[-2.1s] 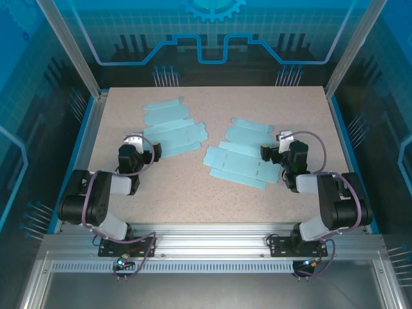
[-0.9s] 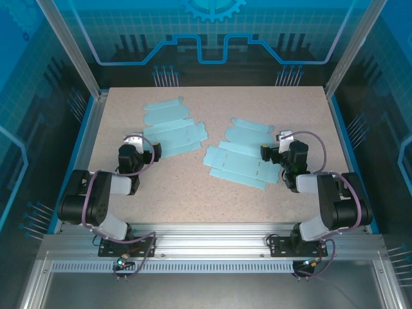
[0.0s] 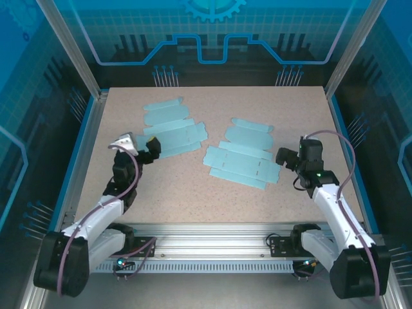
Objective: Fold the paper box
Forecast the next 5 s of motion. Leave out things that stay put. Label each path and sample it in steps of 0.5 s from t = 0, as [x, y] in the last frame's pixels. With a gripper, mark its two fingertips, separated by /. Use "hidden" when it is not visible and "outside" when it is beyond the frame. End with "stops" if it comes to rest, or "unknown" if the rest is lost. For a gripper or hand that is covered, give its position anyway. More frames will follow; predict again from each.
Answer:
light blue paper box blank: [243, 154] [243, 154] [243, 154] [243, 154] [249, 152] [258, 147] [259, 145] [258, 145] [256, 147] stops
robot's left gripper: [132, 143]/[153, 138] [171, 161]/[189, 156] [181, 164]/[198, 158] [197, 163]/[212, 157] [210, 153]/[222, 148] [220, 130]/[231, 127] [208, 119]/[220, 116] [208, 151]/[219, 147] [212, 153]/[221, 150] [213, 149]/[222, 148] [213, 149]/[221, 148]
robot's right gripper: [283, 153]/[306, 160] [279, 174]/[301, 185] [272, 177]/[291, 188] [270, 175]/[289, 187] [265, 175]/[283, 185] [251, 176]/[270, 182] [259, 147]/[279, 156] [261, 142]/[280, 150] [250, 154]/[267, 162] [254, 145]/[270, 155] [280, 131]/[292, 141]

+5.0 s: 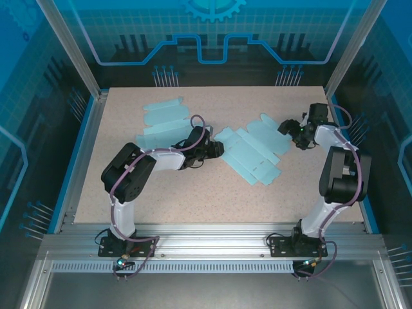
light blue paper box blank: [254, 148] [254, 148] [254, 146] [258, 141] [256, 130] [256, 107] [250, 97] [247, 96] [247, 98] [244, 104] [222, 107]
robot's left gripper: [213, 149]/[221, 148] [213, 149]/[221, 148] [213, 149]/[221, 148] [206, 147]/[218, 145] [206, 144]/[217, 140] [214, 138]/[223, 135] [221, 135]/[227, 134] [226, 127]/[231, 126] [224, 123]/[226, 123] [218, 124]/[218, 124] [209, 119]/[209, 119]
robot's right gripper: [280, 131]/[293, 141] [286, 131]/[295, 139] [286, 136]/[286, 137] [292, 117]/[292, 117] [285, 103]/[286, 103] [287, 75]/[287, 75] [281, 67]/[282, 68] [275, 67]/[276, 67] [285, 73]/[285, 73] [292, 93]/[292, 93] [287, 105]/[301, 112]

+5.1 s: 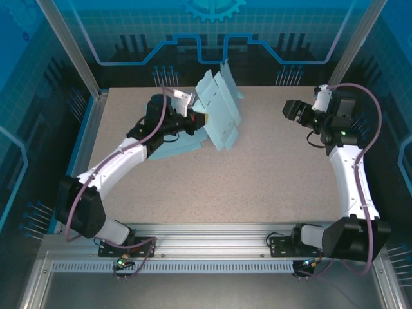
light blue paper box blank: [218, 108] [224, 114] [234, 134] [233, 137] [232, 140] [230, 135] [232, 138] [235, 144] [236, 148] [237, 152] [239, 146]
robot's left gripper: [207, 116]/[207, 116] [200, 119]/[201, 120] [202, 129]/[202, 129] [203, 130]/[203, 131] [184, 119]/[189, 129] [193, 126]/[193, 127] [204, 118]/[204, 119] [222, 120]/[222, 120] [231, 119]/[231, 119] [228, 127]/[228, 128] [229, 121]/[229, 122]
robot's right gripper: [285, 106]/[301, 111] [246, 122]/[263, 100] [231, 131]/[239, 101] [224, 123]/[225, 115] [233, 117]/[233, 117] [232, 116]/[232, 115] [246, 107]/[246, 106] [253, 128]/[264, 126] [270, 139]/[285, 144] [269, 151]/[284, 159] [277, 144]/[292, 152]

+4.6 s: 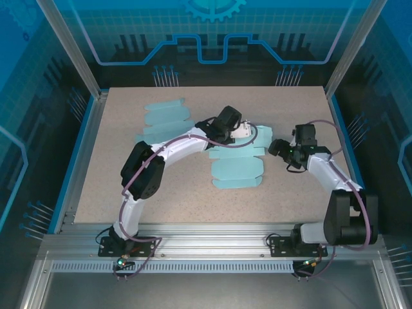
light blue paper box blank: [237, 153] [239, 144] [242, 138] [243, 136] [243, 135] [243, 136] [241, 137] [240, 138] [241, 138] [244, 138] [243, 142]
robot's left gripper: [228, 129]/[228, 129] [232, 118]/[232, 118] [236, 120]/[236, 121] [238, 115]/[238, 116] [238, 116]/[238, 116] [238, 117]/[238, 117] [235, 119]/[236, 121] [229, 117]/[230, 123] [227, 119]/[227, 119] [229, 119]/[229, 120] [229, 122]/[229, 122]
robot's right gripper: [272, 149]/[288, 158] [279, 143]/[294, 152] [283, 128]/[294, 136] [263, 100]/[272, 106] [256, 107]/[264, 114] [252, 111]/[259, 118] [252, 116]/[254, 118] [253, 115]/[255, 117] [253, 114]/[255, 117] [273, 121]/[278, 127] [270, 139]/[276, 144]

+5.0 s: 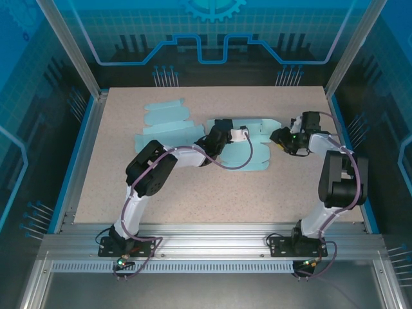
robot's right gripper: [270, 139]/[276, 144] [267, 132]/[273, 137] [265, 136]/[271, 141] [263, 133]/[267, 136] [255, 132]/[258, 135] [258, 133]/[262, 136] [275, 125]/[279, 128] [286, 114]/[289, 116] [271, 120]/[274, 122] [268, 131]/[272, 133] [263, 135]/[267, 137]

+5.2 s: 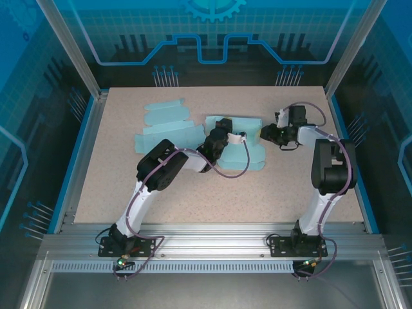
light blue paper box blank: [237, 142] [235, 140] [235, 143] [236, 145] [236, 145] [236, 144] [237, 142] [236, 147] [236, 151] stops
robot's left gripper: [229, 120]/[229, 120] [227, 119]/[227, 119] [227, 122]/[227, 122] [228, 125]/[228, 125] [228, 125]/[228, 125] [229, 124]/[229, 127] [234, 125]/[237, 142] [208, 111]/[228, 126] [187, 123]/[209, 126] [192, 136]/[212, 135] [194, 136]/[214, 135]
robot's right gripper: [260, 135]/[266, 137] [256, 133]/[263, 135] [252, 142]/[259, 143] [255, 143]/[262, 145] [255, 140]/[262, 141] [258, 140]/[260, 140] [258, 136]/[259, 136] [258, 139]/[259, 139] [256, 144]/[257, 144] stops

